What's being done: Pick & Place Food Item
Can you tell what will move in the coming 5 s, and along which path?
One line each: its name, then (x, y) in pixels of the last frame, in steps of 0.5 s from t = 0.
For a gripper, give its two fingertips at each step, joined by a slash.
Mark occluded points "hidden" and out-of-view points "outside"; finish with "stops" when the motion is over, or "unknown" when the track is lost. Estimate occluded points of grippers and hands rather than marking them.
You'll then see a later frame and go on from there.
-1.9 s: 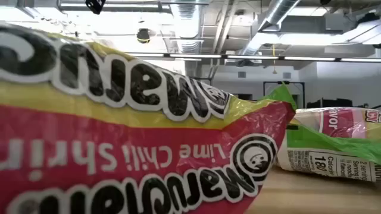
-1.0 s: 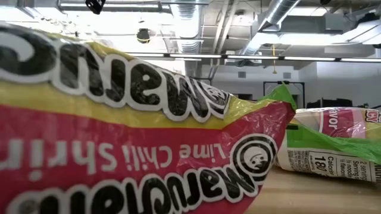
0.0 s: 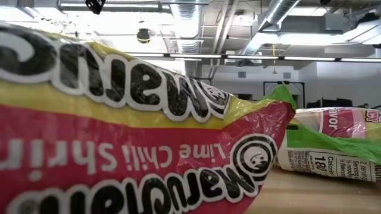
robot's left gripper: outside outside outside outside outside outside outside outside (168, 17)/(172, 14) (172, 63)/(176, 60) (169, 88)/(174, 82)

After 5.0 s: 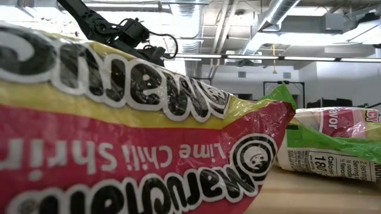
robot's left gripper: (169, 88)/(174, 82) (166, 94)/(174, 85) (168, 96)/(176, 88) (168, 97)/(176, 89) (171, 102)/(179, 93) (173, 100)/(178, 95) (174, 99)/(176, 96) (174, 97)/(174, 97) (174, 97)/(174, 97) (175, 96)/(175, 96) (176, 94)/(176, 94)

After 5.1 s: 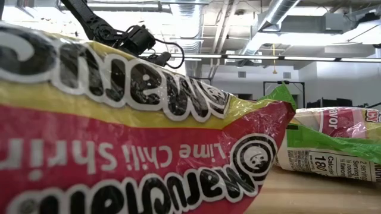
robot's left gripper: (176, 94)/(176, 94) (168, 70)/(168, 70) (155, 67)/(155, 67) (144, 73)/(144, 73) (131, 83)/(131, 82) (122, 100)/(122, 100) (128, 99)/(128, 99) (126, 97)/(126, 97) stops

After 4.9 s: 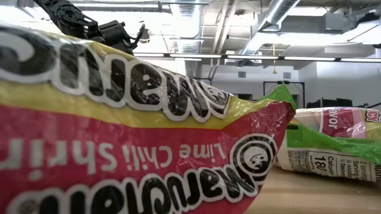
robot's left gripper: (128, 97)/(127, 96) (129, 99)/(126, 94) (139, 92)/(136, 87) (158, 46)/(152, 41) (173, 52)/(169, 46) (168, 57)/(173, 56) (163, 51)/(172, 51) (169, 81)/(178, 83) (167, 102)/(176, 103) (167, 105)/(176, 105) (165, 109)/(175, 110)

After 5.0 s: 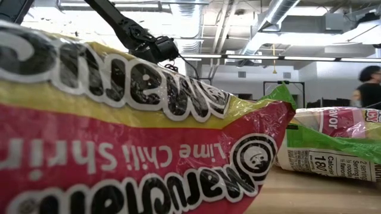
red food box: hidden hidden hidden hidden hidden hidden (106, 47) (71, 35) (19, 29) hidden hidden
robot's left gripper: (165, 109)/(175, 110) (165, 113)/(174, 114) (167, 112)/(175, 113) (169, 105)/(175, 105) (158, 76)/(163, 76) (133, 60)/(140, 56) (103, 42)/(113, 37) (73, 32)/(86, 21) (1, 33)/(21, 19) outside outside/(2, 69)

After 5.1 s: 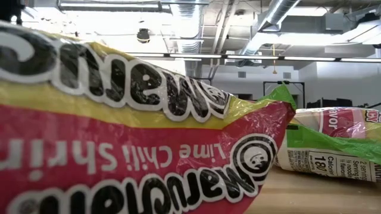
robot's left gripper: outside/(8, 72) outside/(27, 94) (2, 96)/(30, 98) (4, 96)/(33, 98) (7, 96)/(39, 97) (9, 94)/(40, 96) (33, 74)/(60, 67) (84, 31)/(92, 15) outside outside outside

